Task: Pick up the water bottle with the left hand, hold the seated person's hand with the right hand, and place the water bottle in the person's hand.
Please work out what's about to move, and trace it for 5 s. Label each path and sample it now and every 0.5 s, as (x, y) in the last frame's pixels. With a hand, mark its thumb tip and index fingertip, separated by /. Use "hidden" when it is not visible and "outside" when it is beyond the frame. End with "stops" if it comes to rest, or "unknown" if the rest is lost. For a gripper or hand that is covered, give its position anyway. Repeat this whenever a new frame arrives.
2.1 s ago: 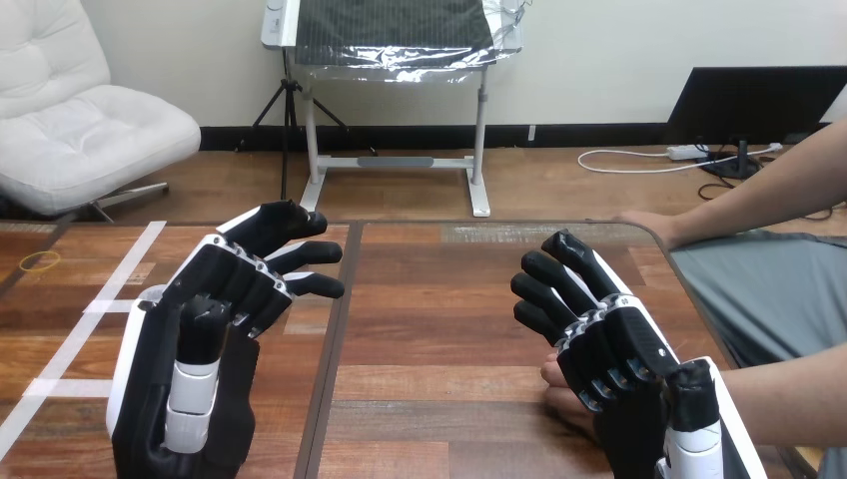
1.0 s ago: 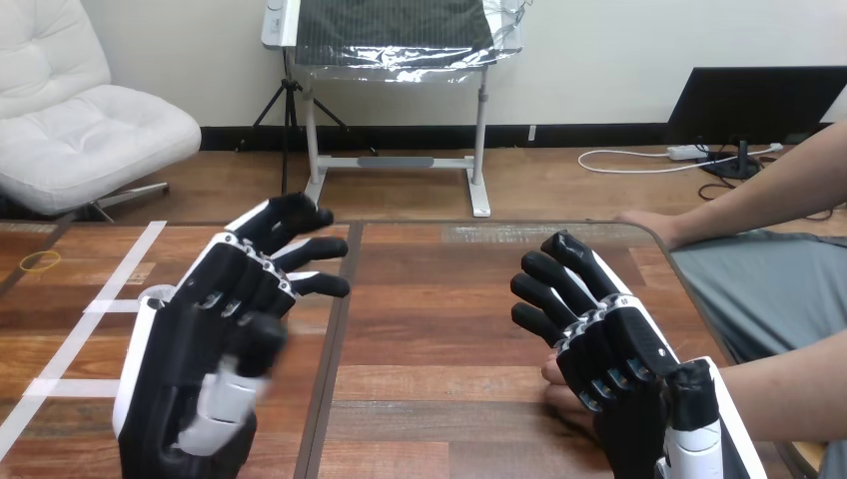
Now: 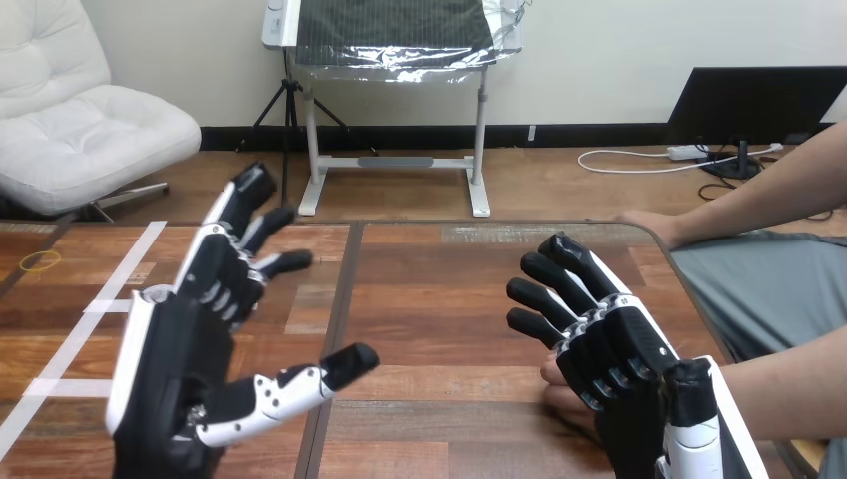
left robot hand: (369, 353)/(265, 171) (322, 310)/(187, 139) (258, 267)/(98, 101) (200, 241)/(44, 94) (180, 233)/(39, 107) (192, 238)/(46, 117) (212, 254)/(60, 139) (223, 276)/(80, 175) (225, 293)/(89, 202) (229, 306)/(97, 218) (237, 318)/(110, 233)

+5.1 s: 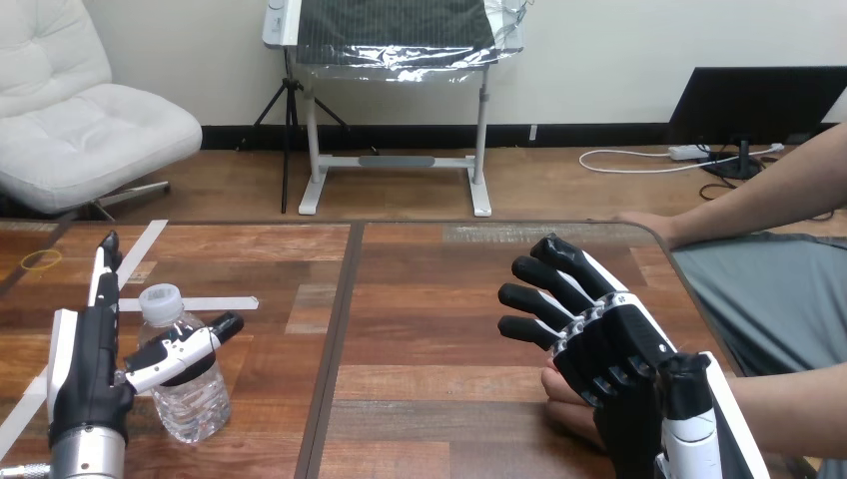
clear plastic water bottle: (183, 368) (182, 367) (181, 365) (180, 362) (181, 358) (183, 354) (181, 351) (177, 350) stops
left robot hand: (238, 320)/(112, 236) (242, 323)/(120, 241) (244, 327)/(125, 248) (247, 331)/(131, 257) (251, 331)/(137, 261) (253, 331)/(140, 262) (252, 335)/(141, 270) (249, 340)/(148, 288) (245, 344)/(161, 306) (241, 340)/(187, 319) (241, 336)/(199, 321)

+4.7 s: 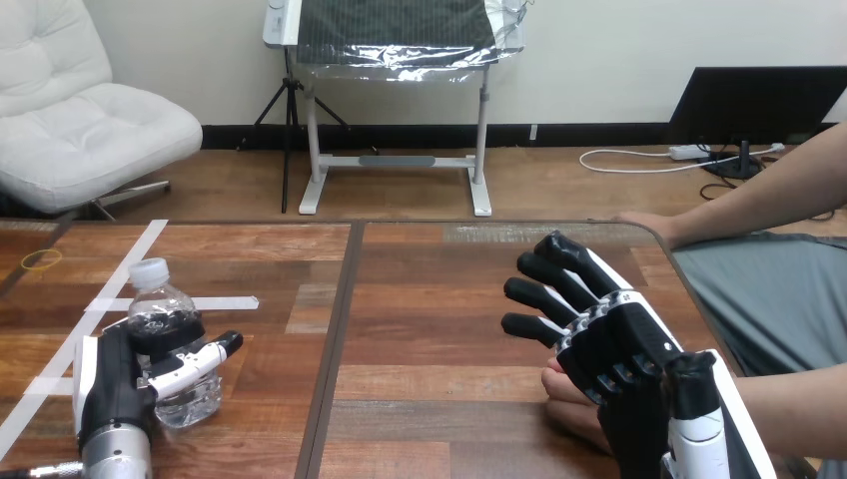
clear plastic water bottle: (172, 348) (175, 345) (176, 335) (178, 326) (181, 319) (184, 320) (192, 315) (195, 282) (195, 265) stops
left robot hand: (240, 339)/(196, 322) (242, 333)/(201, 320) (244, 325)/(202, 310) (249, 314)/(206, 301) (255, 306)/(211, 292) (261, 307)/(214, 292) (274, 304)/(226, 287) (285, 277)/(234, 253) (290, 259)/(237, 236) stops
right robot hand: (691, 359)/(541, 242) (695, 357)/(547, 239) (694, 357)/(547, 239) (676, 354)/(546, 240) (644, 341)/(552, 242) (642, 316)/(581, 239) (660, 295)/(626, 225) (678, 310)/(667, 224) (704, 320)/(699, 225) (721, 363)/(717, 246) (737, 388)/(729, 253)

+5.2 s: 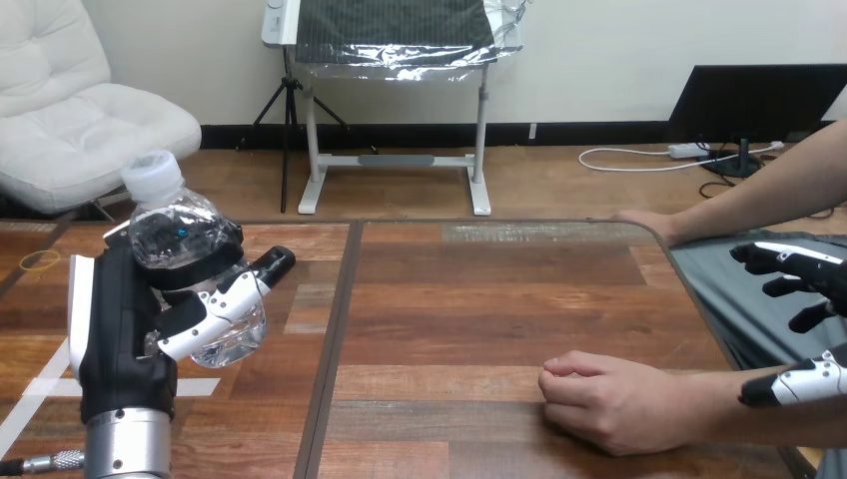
right robot hand: (742, 394)/(732, 253) (754, 414)/(735, 262) (752, 434)/(721, 272) (746, 446)/(702, 286) (737, 451)/(680, 303) (728, 454)/(662, 320) (726, 456)/(655, 333) (727, 463)/(655, 345) (732, 466)/(660, 352) (734, 466)/(667, 356) (732, 466)/(671, 359)

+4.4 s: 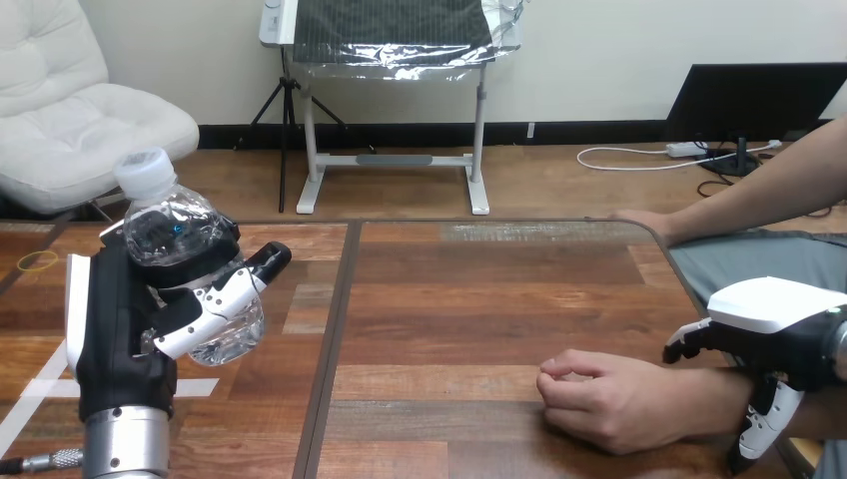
clear plastic water bottle: (189, 261) (186, 260) (183, 259) (177, 260) stops
left robot hand: (285, 250)/(233, 229) (280, 249)/(229, 228) (276, 248)/(225, 227) (270, 247)/(217, 227) stops
right robot hand: (735, 466)/(666, 356) (733, 466)/(670, 358) (731, 467)/(675, 361) (731, 468)/(683, 362) (731, 469)/(689, 361) (725, 470)/(693, 362) stops

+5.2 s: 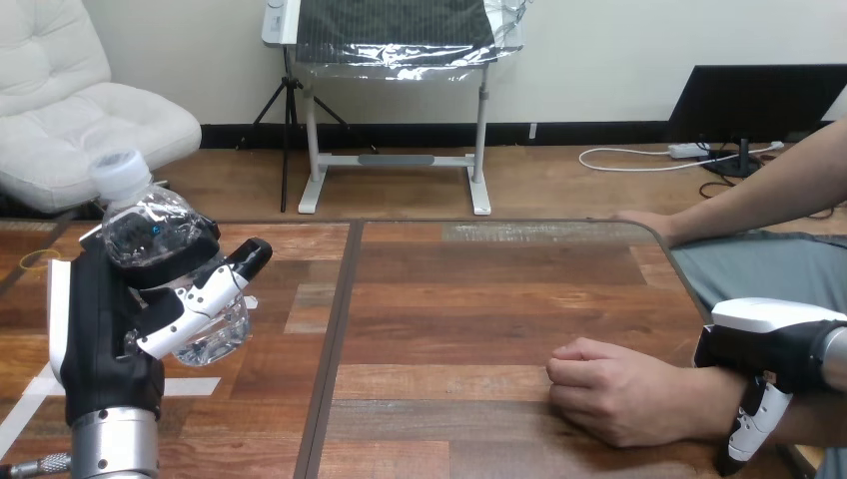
clear plastic water bottle: (173, 261) (177, 256) (181, 252) (193, 244) (208, 238) (222, 234) (246, 222) (296, 200) (360, 178) (411, 161) (427, 149)
left robot hand: (267, 246)/(214, 228) (270, 242)/(218, 223) (273, 239)/(222, 219) (285, 233)/(234, 213) (298, 230)/(247, 209) (310, 225)/(261, 204) (331, 213)/(285, 194) (378, 196)/(333, 174) (440, 177)/(398, 152) (488, 161)/(449, 134) (506, 148)/(468, 122)
right robot hand: (725, 470)/(696, 367) (722, 460)/(697, 357) (718, 449)/(697, 347) (711, 424)/(693, 322) (702, 400)/(687, 296) (696, 390)/(682, 282) (692, 383)/(677, 275) (680, 374)/(666, 267) (660, 363)/(646, 257) (621, 350)/(611, 243) (591, 342)/(581, 235)
human hand (as seen in the image) on the left: (553, 352)/(549, 374) (552, 339)/(539, 361) (551, 325)/(529, 348) (547, 287)/(510, 318) (544, 247)/(494, 289) (540, 227)/(485, 276) (537, 220)/(479, 273) (527, 214)/(467, 271) (510, 203)/(447, 271) (493, 180)/(419, 263) (490, 171)/(407, 245)

